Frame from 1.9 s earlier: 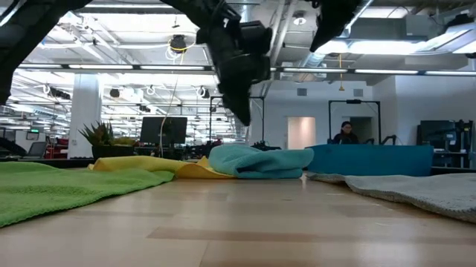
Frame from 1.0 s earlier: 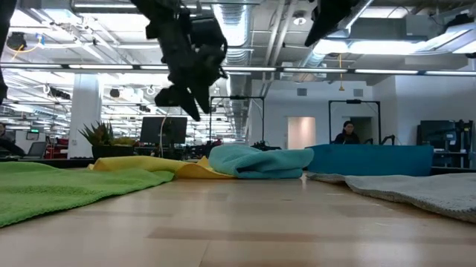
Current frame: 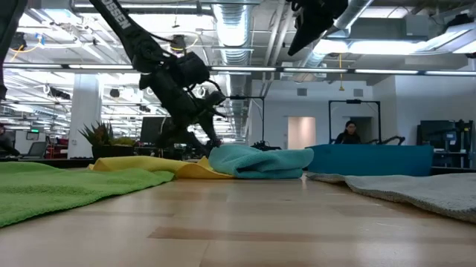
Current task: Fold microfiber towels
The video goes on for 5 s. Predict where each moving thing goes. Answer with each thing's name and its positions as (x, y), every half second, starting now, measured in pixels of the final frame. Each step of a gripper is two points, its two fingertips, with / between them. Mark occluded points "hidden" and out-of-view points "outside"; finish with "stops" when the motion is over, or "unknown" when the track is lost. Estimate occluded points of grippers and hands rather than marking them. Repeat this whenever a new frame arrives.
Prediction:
robot's left gripper: (210, 154)/(219, 147) (219, 159)/(228, 152) (196, 146)/(206, 141) (207, 161)/(217, 155) (217, 163)/(226, 157) (215, 163)/(224, 157) (209, 125)/(217, 119) (204, 123)/(211, 117) stops
robot's right gripper: (291, 52)/(289, 55) (290, 52)/(288, 55) (290, 52)/(288, 55) (290, 52)/(288, 55) (290, 52)/(288, 54) (290, 52)/(289, 55) (280, 80)/(279, 82) (269, 123)/(273, 128) (261, 143)/(266, 148) (269, 158)/(275, 163) (265, 159)/(271, 165)

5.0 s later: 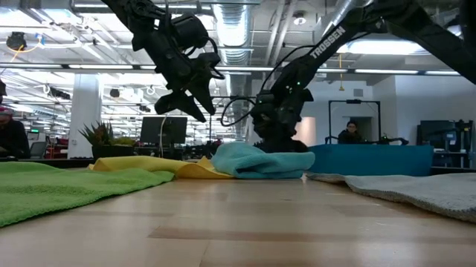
teal microfiber towel: (263, 162) (263, 162) (261, 162) (257, 162) (252, 161) stops
robot's left gripper: (206, 122)/(213, 115) (206, 122)/(213, 115) (206, 122)/(213, 115) (206, 122)/(213, 115) (204, 122)/(212, 116) (204, 122)/(211, 116) (204, 122)/(211, 116) (204, 122)/(211, 116) (194, 125)/(200, 120) (180, 93)/(186, 86) (178, 84)/(185, 77)
robot's right gripper: (265, 159)/(271, 165) (264, 160)/(269, 166) (262, 161)/(266, 166) (259, 163)/(259, 164) (251, 150)/(251, 150) (253, 152)/(255, 153) (251, 151)/(256, 154) (262, 113)/(261, 117) (285, 117)/(275, 118) (272, 140)/(263, 136) (279, 160)/(270, 154)

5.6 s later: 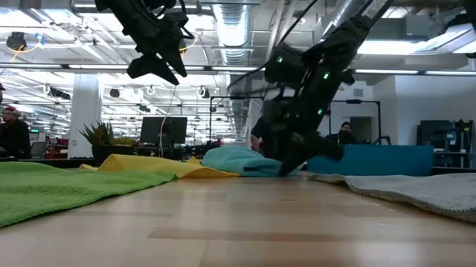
teal microfiber towel: (251, 162) (251, 160) (251, 159) (251, 158) (251, 145) (267, 116) (316, 92) (365, 104) (379, 116) (368, 130) (357, 143)
robot's left gripper: (179, 84)/(185, 77) (179, 84)/(186, 77) (179, 84)/(186, 77) (179, 84)/(186, 77) (179, 84)/(186, 77) (180, 83)/(186, 77) (182, 82)/(188, 75) (206, 59)/(210, 53) (209, 56)/(211, 50) (209, 56)/(211, 51) (205, 61)/(207, 56)
robot's right gripper: (283, 179)/(274, 171) (282, 180)/(276, 174) (281, 177)/(280, 177) (276, 155)/(276, 155) (265, 127)/(265, 127) (280, 86)/(280, 86) (323, 56)/(323, 56) (367, 75)/(368, 75) (378, 84)/(378, 84) (373, 101)/(373, 101) (344, 125)/(344, 125)

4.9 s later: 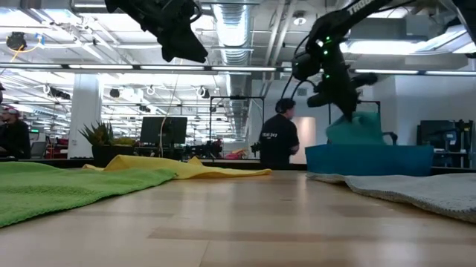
teal microfiber towel: (358, 141) (351, 152) (348, 156) hidden hidden hidden hidden hidden hidden hidden hidden
robot's left gripper: (205, 61)/(207, 56) (205, 61)/(206, 56) (205, 61)/(206, 56) (205, 61)/(206, 56) (201, 66)/(202, 61) (159, 93)/(164, 89) (138, 93)/(147, 88) (137, 91)/(147, 86) (141, 90)/(150, 84) stops
robot's right gripper: (350, 122)/(351, 122) (326, 143)/(326, 143) (326, 151)/(329, 150) (322, 152)/(330, 150) (314, 127)/(324, 125) (288, 72)/(291, 74) (280, 95)/(279, 100) (273, 133)/(265, 130) (272, 175)/(265, 169) (267, 174)/(261, 166) (267, 175)/(266, 174)

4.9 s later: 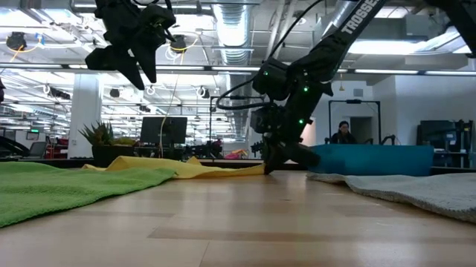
yellow microfiber towel: (176, 168) (188, 168) (200, 165) (205, 161) (208, 160) (210, 159) (210, 159) (210, 159) (210, 159) (212, 159) (224, 153)
robot's left gripper: (144, 89)/(153, 83) (160, 93)/(169, 86) (186, 110)/(189, 106) (216, 138)/(220, 139) (231, 156)/(236, 160) (229, 172)/(233, 179) (228, 174)/(231, 182) (229, 176)/(232, 183) (227, 186)/(228, 189) (228, 183)/(228, 183) (197, 158)/(197, 158)
robot's right gripper: (266, 175)/(266, 174) (275, 164)/(275, 164) (264, 129)/(264, 129) (259, 114)/(259, 114) (257, 111)/(257, 111) (257, 110)/(257, 110) (257, 110)/(257, 110) (256, 110)/(256, 110) (256, 110)/(256, 110) (261, 112)/(261, 112) (289, 117)/(289, 117)

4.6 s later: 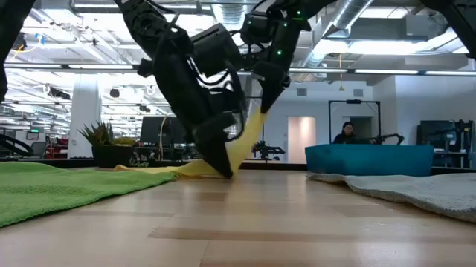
yellow microfiber towel: (212, 159) (225, 152) (207, 145) (199, 143) (198, 147) (198, 150) (195, 157) (193, 161) (192, 164) stops
robot's left gripper: (225, 180)/(225, 180) (196, 150)/(196, 150) (153, 113)/(153, 113) (143, 119)/(143, 119) (146, 124)/(146, 124) (149, 127)/(149, 127) (144, 144)/(144, 144) (147, 155)/(147, 155) (146, 155)/(150, 155) (147, 147)/(157, 149) (139, 116)/(146, 117)
robot's right gripper: (265, 113)/(265, 113) (290, 116)/(290, 116) (288, 112)/(288, 112) (266, 113)/(266, 113) (260, 124)/(260, 124) (262, 132)/(262, 132) (257, 145)/(257, 145) (260, 149)/(261, 149) (260, 150)/(262, 149) (258, 145)/(262, 143) (263, 130)/(254, 128)

